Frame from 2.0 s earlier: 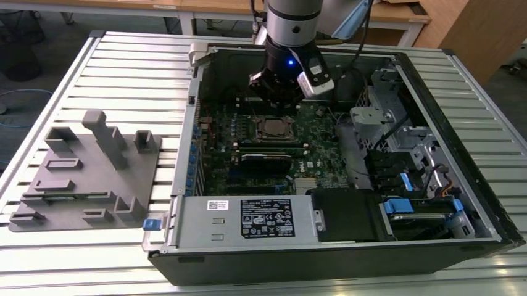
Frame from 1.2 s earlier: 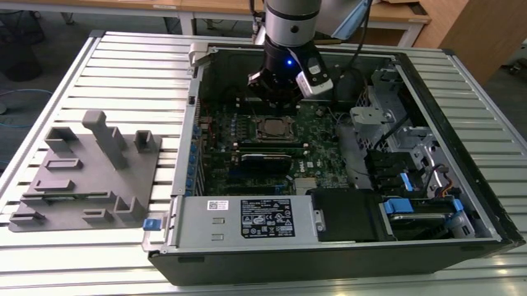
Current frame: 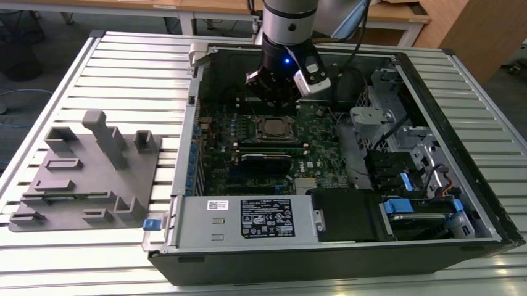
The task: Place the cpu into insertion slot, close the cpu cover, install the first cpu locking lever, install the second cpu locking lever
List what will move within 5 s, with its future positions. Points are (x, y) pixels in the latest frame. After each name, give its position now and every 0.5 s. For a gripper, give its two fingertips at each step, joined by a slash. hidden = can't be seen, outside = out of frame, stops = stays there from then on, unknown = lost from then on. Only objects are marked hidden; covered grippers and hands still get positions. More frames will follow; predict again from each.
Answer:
gripper: (277, 120)/(276, 120) (277, 119)/(277, 119) (277, 119)/(277, 119) (277, 119)/(277, 119) (276, 119)/(275, 119) (272, 119)/(272, 119) (267, 119)/(267, 119) (267, 118)/(266, 118) (266, 114)/(266, 114) stops

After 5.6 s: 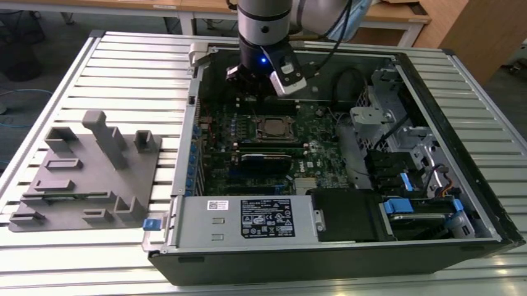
gripper: (261, 112)/(260, 112) (257, 112)/(257, 112) (254, 112)/(254, 112) (251, 112)/(251, 112) (250, 112)/(250, 112) (248, 113)/(248, 113) (248, 112)/(247, 112) (245, 110)/(245, 110) stops

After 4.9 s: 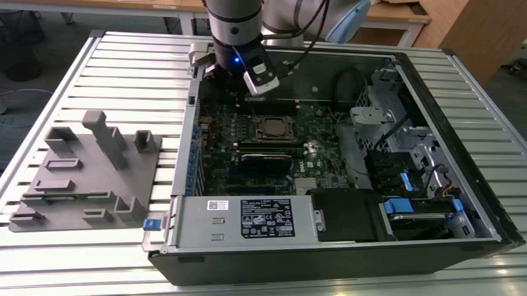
metal cpu locking lever: (251, 107) (251, 107) (251, 107) (251, 107) (251, 107) (251, 107) (251, 107) (252, 107) (254, 106) (259, 106) (265, 107)
gripper: (243, 109)/(243, 109) (243, 108)/(243, 108) (243, 107)/(242, 107) (242, 107)/(242, 107) (242, 106)/(242, 106) (242, 106)/(242, 106) (243, 105)/(242, 105) (245, 105)/(245, 105) (249, 105)/(249, 105) (254, 105)/(253, 106) (258, 106)/(258, 106)

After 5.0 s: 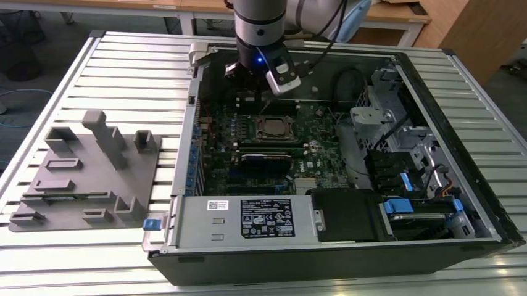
gripper: (258, 106)/(258, 106) (261, 106)/(261, 106) (262, 106)/(262, 106) (266, 107)/(266, 107) (269, 108)/(269, 108) (272, 109)/(271, 109) stops

